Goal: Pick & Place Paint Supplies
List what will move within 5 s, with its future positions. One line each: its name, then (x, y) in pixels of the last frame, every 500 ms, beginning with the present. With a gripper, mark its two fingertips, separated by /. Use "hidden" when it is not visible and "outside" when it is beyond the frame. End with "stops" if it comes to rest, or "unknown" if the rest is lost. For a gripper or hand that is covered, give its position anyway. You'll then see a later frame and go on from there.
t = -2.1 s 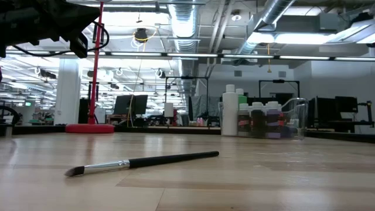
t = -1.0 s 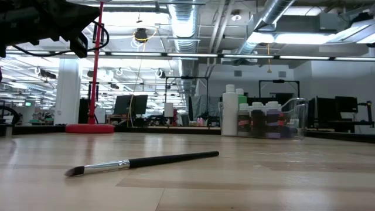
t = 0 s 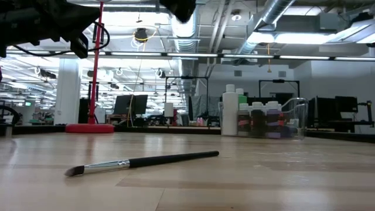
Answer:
black-handled paintbrush: (142, 162) (142, 162) (142, 162) (142, 162) (143, 162) (158, 161) (196, 159) hidden hidden hidden hidden
robot's right gripper: outside (142, 60)/(135, 85) (54, 62)/(59, 84) (32, 174)/(45, 166) outside/(82, 199) (96, 209)/(97, 203) (134, 147)/(134, 147) outside outside outside outside

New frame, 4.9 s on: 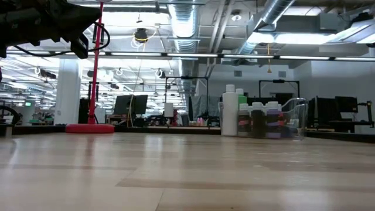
robot's right gripper: outside outside outside outside outside outside outside outside outside (337, 9)/(337, 9) (333, 20)/(333, 20)

